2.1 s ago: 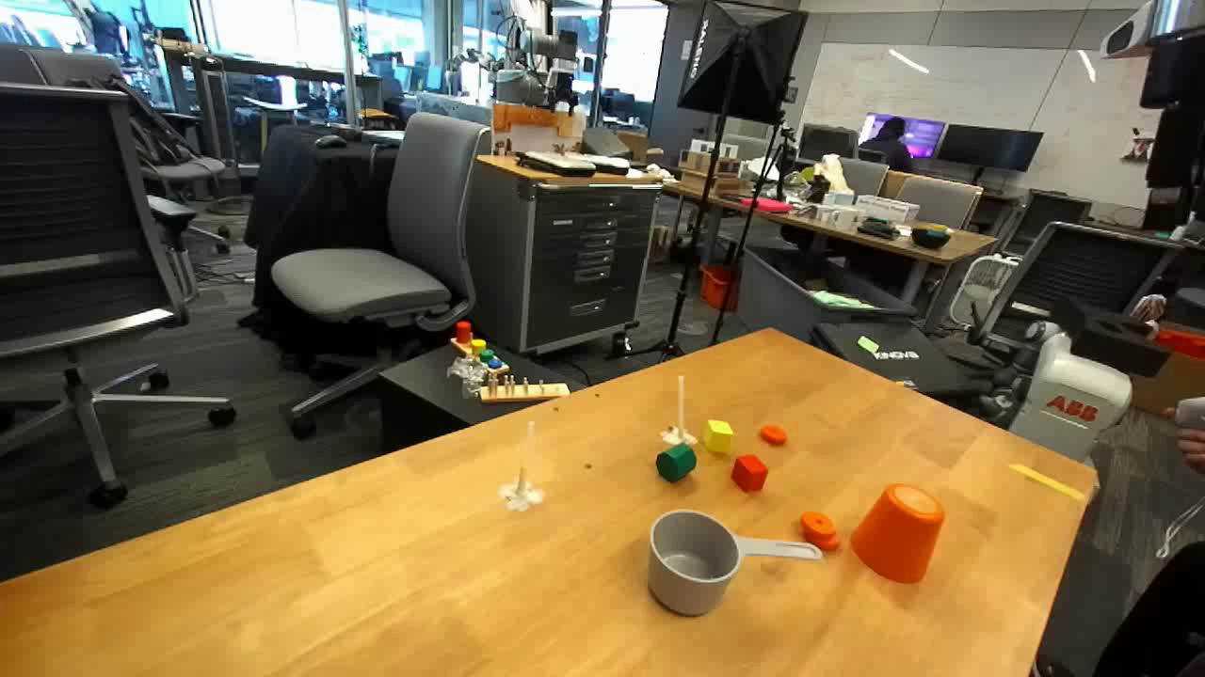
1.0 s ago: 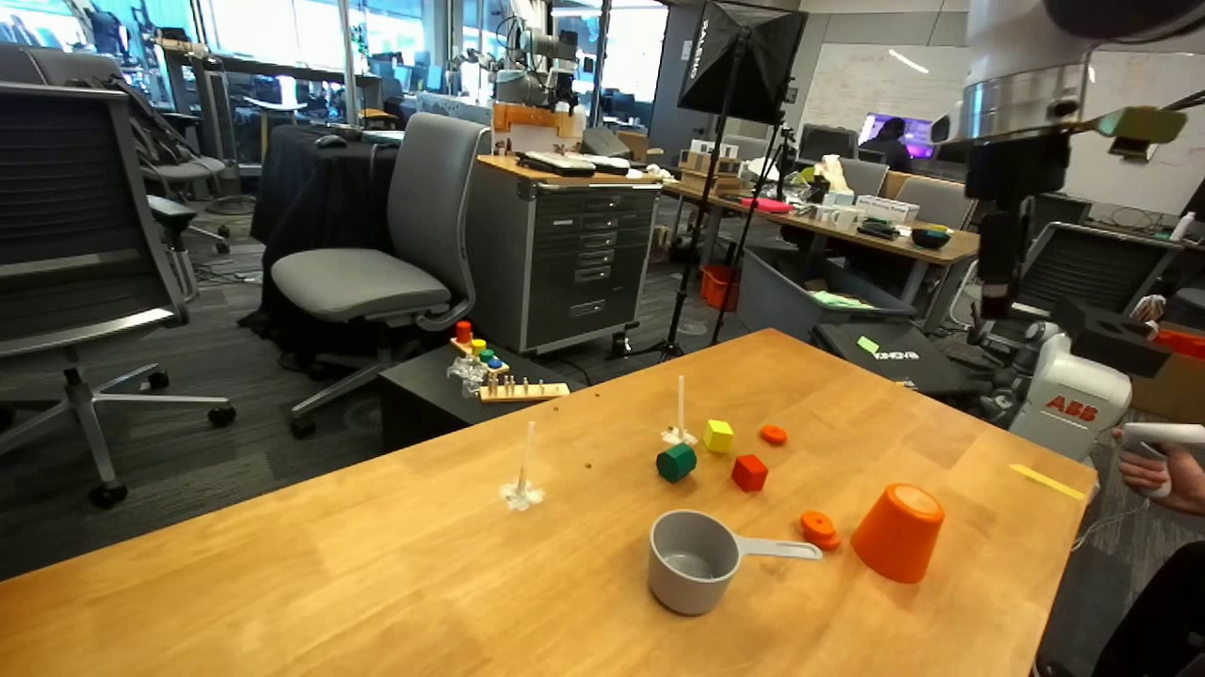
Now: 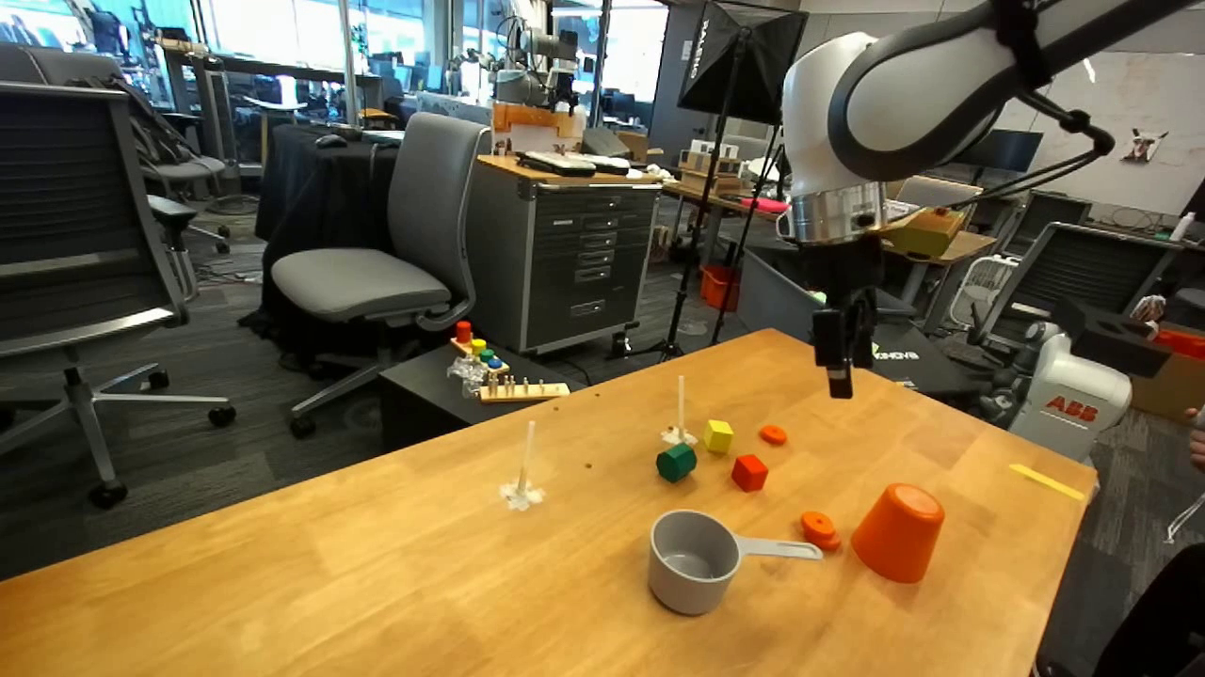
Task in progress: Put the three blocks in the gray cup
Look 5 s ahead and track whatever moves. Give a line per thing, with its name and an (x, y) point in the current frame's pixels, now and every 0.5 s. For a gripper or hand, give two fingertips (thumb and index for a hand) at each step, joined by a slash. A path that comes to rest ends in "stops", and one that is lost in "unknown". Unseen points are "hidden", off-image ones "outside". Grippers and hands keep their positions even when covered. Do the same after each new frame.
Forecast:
green block: (676, 463) (676, 463) (676, 463) (676, 463) (674, 462) (668, 458) (653, 434) (672, 421) (697, 451) (691, 492) (685, 533)
human hand: (1201, 414)/(1188, 416) (1155, 428)/(1135, 422) (1117, 442)/(1093, 432) (1109, 455)/(1085, 451) (1128, 443)/(1104, 458) (1165, 397)/(1135, 415) (1201, 363)/(1184, 374) outside outside outside outside
gripper: (864, 366)/(844, 395) (814, 426)/(795, 461) (754, 427)/(731, 462) (721, 427)/(694, 460) (690, 452)/(662, 483) (679, 464)/(665, 478) (665, 432)/(651, 445) (684, 421)/(674, 431) (706, 454)/(699, 462) (698, 501)/(692, 512) (711, 518)/(701, 536)

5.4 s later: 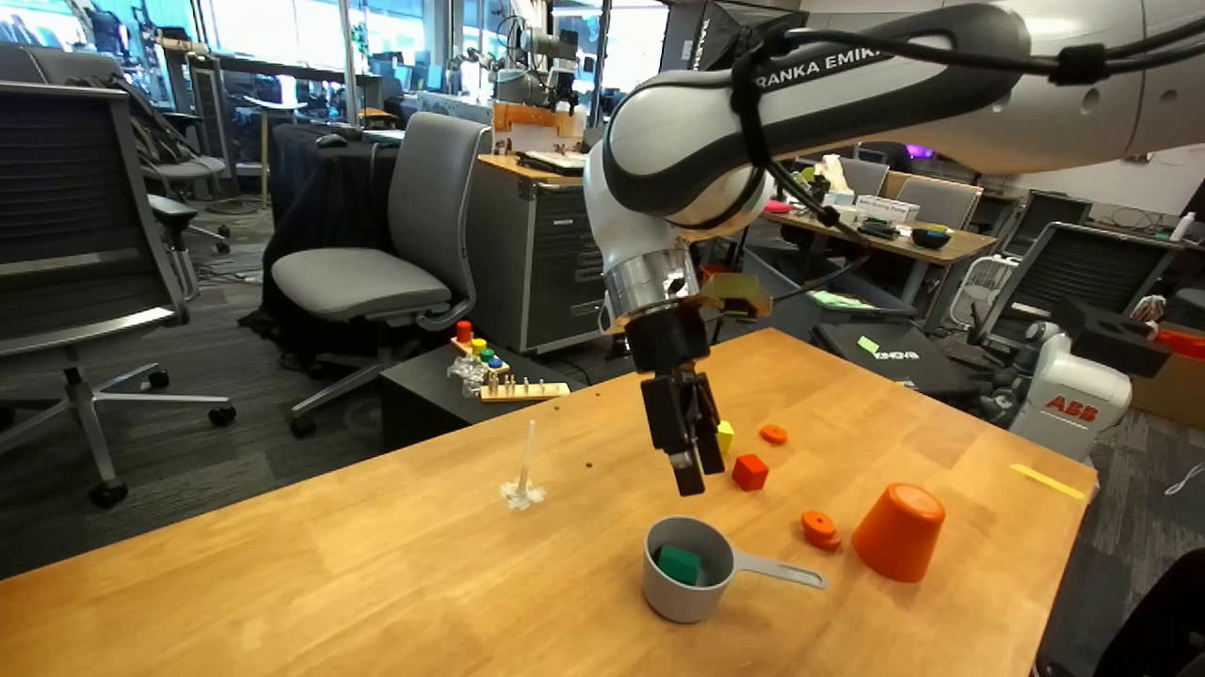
red block: (749, 472) (749, 472) (749, 472) (749, 472) (746, 477) (742, 481) (728, 483) (703, 490) (679, 498) (681, 549) (685, 572)
human hand: outside outside (1198, 435)/(1177, 443) (1190, 442)/(1166, 441) (1195, 449)/(1172, 457) (1199, 457)/(1178, 473) (1199, 414)/(1181, 429) outside outside outside outside
gripper: (716, 475)/(696, 496) (761, 384)/(730, 408) (807, 402)/(771, 433) (797, 429)/(761, 461) (771, 446)/(735, 476) (755, 482)/(735, 498) (738, 468)/(727, 475) (689, 455)/(679, 463) (682, 496)/(672, 507) (697, 492)/(677, 515) (744, 409)/(712, 429)

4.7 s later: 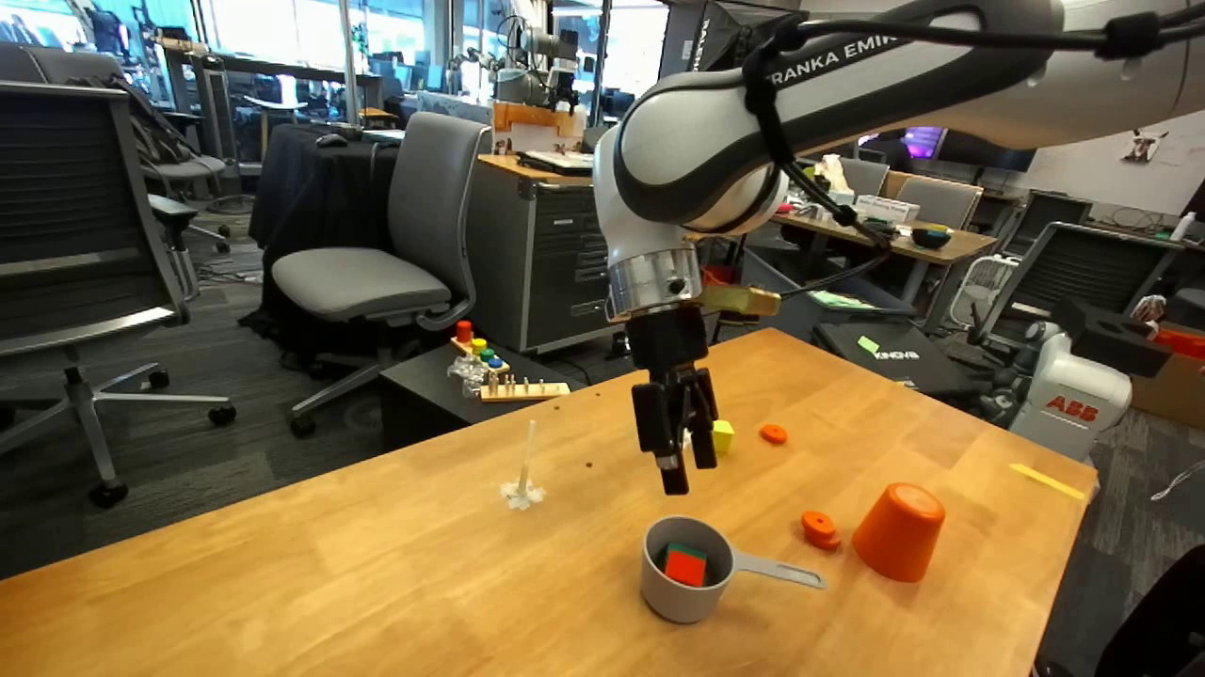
yellow block: (717, 436) (717, 436) (717, 436) (717, 436) (717, 436) (717, 436) (715, 440) (693, 465) (672, 490) (661, 501) (661, 494)
human hand: outside (1203, 382)/(1192, 380) (1194, 417)/(1174, 425) (1180, 444)/(1154, 456) (1166, 461)/(1137, 470) (1156, 464)/(1127, 472) (1162, 463)/(1132, 470) outside outside outside outside
gripper: (707, 470)/(680, 495) (767, 388)/(733, 406) (800, 362)/(761, 380) (778, 393)/(733, 410) (761, 423)/(717, 442) (743, 428)/(699, 448) (729, 436)/(701, 449) (721, 446)/(706, 454) (685, 493)/(672, 504) (666, 501)/(652, 515) (667, 488)/(654, 503)

